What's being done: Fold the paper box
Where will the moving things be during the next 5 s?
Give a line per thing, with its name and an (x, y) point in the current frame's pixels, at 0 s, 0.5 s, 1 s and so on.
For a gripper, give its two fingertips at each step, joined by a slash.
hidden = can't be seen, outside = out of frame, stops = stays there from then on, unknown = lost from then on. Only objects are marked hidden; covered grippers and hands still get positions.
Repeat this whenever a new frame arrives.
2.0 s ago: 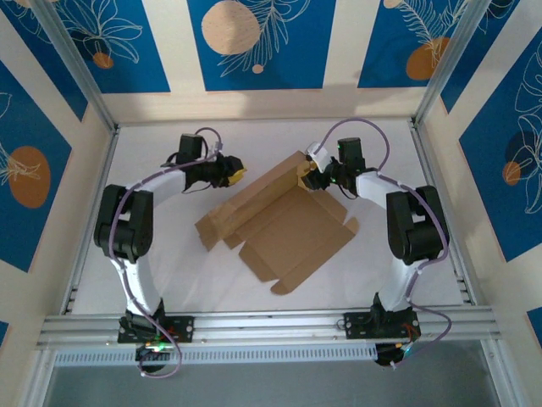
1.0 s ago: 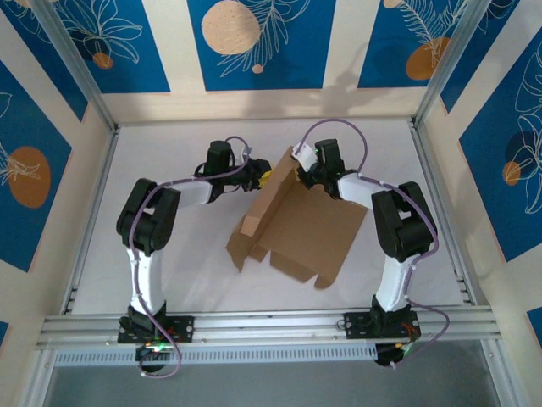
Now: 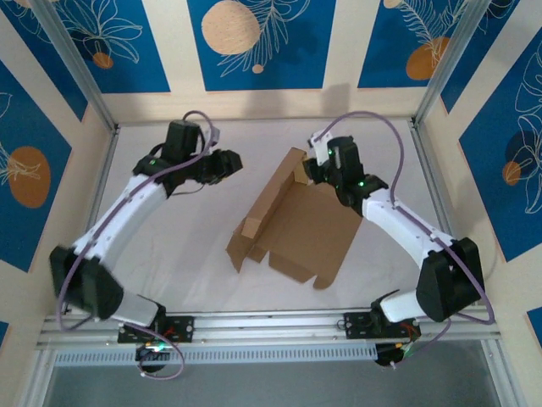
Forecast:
brown cardboard box: (296, 220) (297, 221) (302, 226) (304, 227) (302, 224) (296, 226) (285, 230) (274, 229) (267, 234) (263, 236) (263, 235)
robot's left gripper: (236, 170)/(243, 166) (245, 225)/(253, 218) (249, 227)/(258, 221) (243, 192)/(253, 187) (259, 237)/(270, 231) (233, 226)/(244, 221) (224, 208)/(234, 204) (224, 188)/(232, 185) (221, 189)/(231, 182) (213, 201)/(225, 194) (215, 198)/(225, 190)
robot's right gripper: (309, 161)/(321, 155) (304, 136)/(320, 137) (302, 157)/(315, 159) (314, 158)/(326, 164) (310, 151)/(323, 157) (310, 155)/(323, 161) (308, 171)/(323, 176) (309, 180)/(326, 185) (303, 184)/(319, 188) (299, 186)/(315, 189) (298, 186)/(314, 189)

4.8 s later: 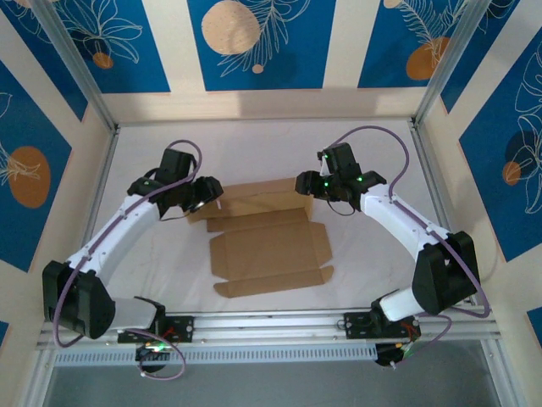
brown cardboard box: (263, 236) (262, 233) (265, 227) (272, 211) (270, 201) (266, 212) (268, 221) (270, 224) (269, 224) (267, 222) (264, 221)
robot's left gripper: (208, 199)/(220, 192) (223, 195)/(227, 191) (228, 186)/(228, 186) (234, 171)/(234, 171) (233, 165)/(233, 165) (231, 170)/(231, 170) (234, 178)/(234, 178) (235, 182)/(236, 182) (219, 191)/(228, 182) (206, 206)/(211, 202) (212, 203)/(219, 198)
robot's right gripper: (299, 186)/(315, 189) (298, 187)/(313, 190) (301, 185)/(317, 191) (306, 173)/(321, 181) (305, 172)/(320, 180) (315, 168)/(335, 175) (299, 170)/(318, 173) (312, 179)/(331, 186) (312, 178)/(327, 184) (311, 173)/(326, 179) (308, 174)/(323, 180)

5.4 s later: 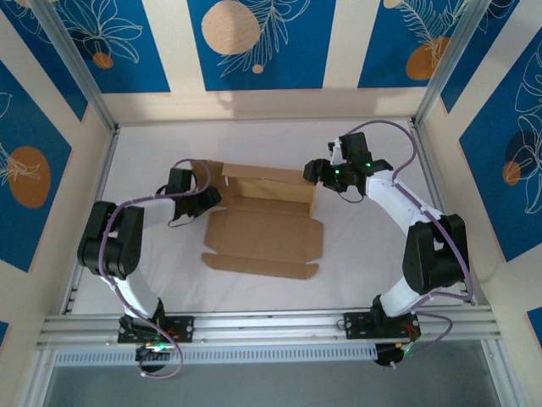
brown cardboard box: (261, 220) (258, 216) (258, 218) (257, 216) (259, 219) (260, 219) (258, 220) (260, 223) (271, 235) stops
robot's left gripper: (209, 205)/(219, 198) (219, 195)/(226, 190) (228, 194)/(234, 188) (232, 196)/(239, 191) (233, 202)/(241, 197) (221, 189)/(235, 187) (171, 155)/(186, 147) (203, 169)/(207, 164) (217, 189)/(220, 183) (212, 185)/(216, 180) (213, 185)/(218, 181)
robot's right gripper: (305, 175)/(321, 181) (303, 176)/(319, 182) (302, 177)/(317, 182) (301, 178)/(316, 183) (302, 177)/(319, 181) (307, 173)/(324, 177) (304, 177)/(321, 179) (303, 176)/(320, 179) (300, 175)/(317, 179) (309, 173)/(331, 179) (265, 189)/(280, 202)

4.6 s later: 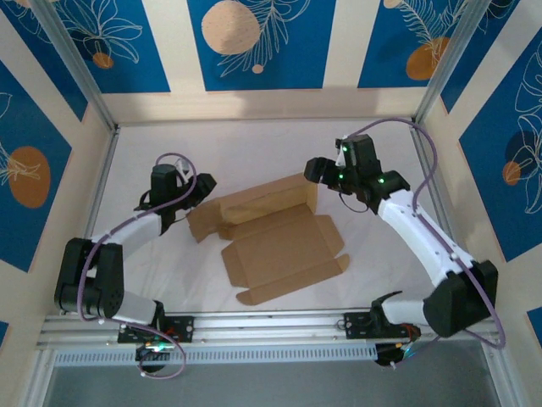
brown cardboard box: (274, 237) (274, 237) (276, 235) (278, 233) (280, 231) (285, 226) (289, 221) (284, 215) (286, 215) stops
robot's left gripper: (212, 186)/(217, 181) (213, 185)/(218, 181) (215, 185)/(220, 181) (212, 186)/(219, 182) (183, 170)/(200, 170) (201, 194)/(217, 197) (212, 206)/(228, 210) (188, 176)/(206, 182) (182, 180)/(199, 183) (212, 200)/(229, 204) (220, 196)/(239, 204)
robot's right gripper: (308, 171)/(328, 177) (261, 190)/(275, 205) (258, 187)/(262, 195) (260, 189)/(260, 190) (270, 187)/(271, 187) (277, 182)/(277, 182) (276, 176)/(276, 177) (278, 171)/(278, 171) (280, 171)/(280, 171) (276, 170)/(277, 170) (271, 173)/(271, 174)

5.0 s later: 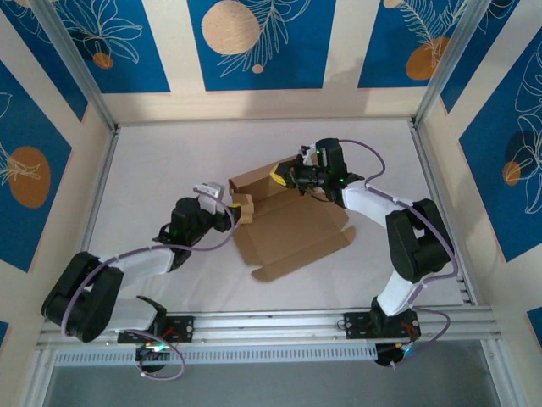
brown cardboard box: (290, 216) (288, 216) (286, 224) (284, 226) (277, 225) (271, 221) (274, 221) (285, 227) stops
robot's left gripper: (220, 196)/(239, 204) (223, 191)/(243, 201) (227, 191)/(245, 200) (228, 193)/(237, 197) (226, 186)/(232, 188) (226, 175)/(228, 176) (227, 177)/(234, 179) (221, 182)/(241, 188) (214, 179)/(234, 181) (220, 181)/(236, 180) (219, 177)/(237, 176)
robot's right gripper: (271, 173)/(271, 174) (270, 174)/(270, 175) (266, 182)/(267, 183) (268, 183)/(268, 184) (266, 190)/(266, 190) (264, 188)/(264, 189) (268, 188)/(268, 189) (278, 185)/(279, 187) (275, 187)/(276, 189) (271, 185)/(279, 196) (284, 168)/(297, 185)

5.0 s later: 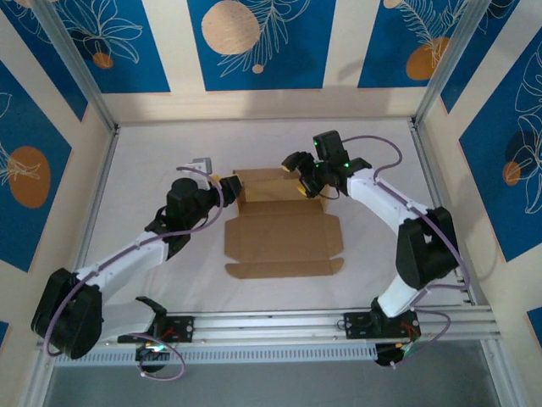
brown cardboard box: (284, 223) (288, 205) (285, 202) (299, 201) (324, 202) (327, 201) (321, 200) (294, 193) (280, 191) (274, 192) (274, 191)
robot's left gripper: (219, 177)/(237, 176) (201, 178)/(221, 178) (202, 161)/(223, 155) (236, 184)/(248, 174) (274, 212)/(286, 205) (268, 210)/(284, 207) (253, 201)/(271, 199) (207, 183)/(228, 180) (195, 188)/(217, 185) (189, 185)/(213, 180) (186, 195)/(208, 190)
robot's right gripper: (284, 168)/(297, 186) (276, 155)/(288, 160) (265, 155)/(283, 157) (292, 156)/(310, 162) (292, 165)/(311, 169) (295, 181)/(307, 186) (288, 171)/(302, 174) (234, 193)/(246, 188) (244, 232)/(256, 220) (248, 218)/(256, 212) (262, 247)/(266, 242)

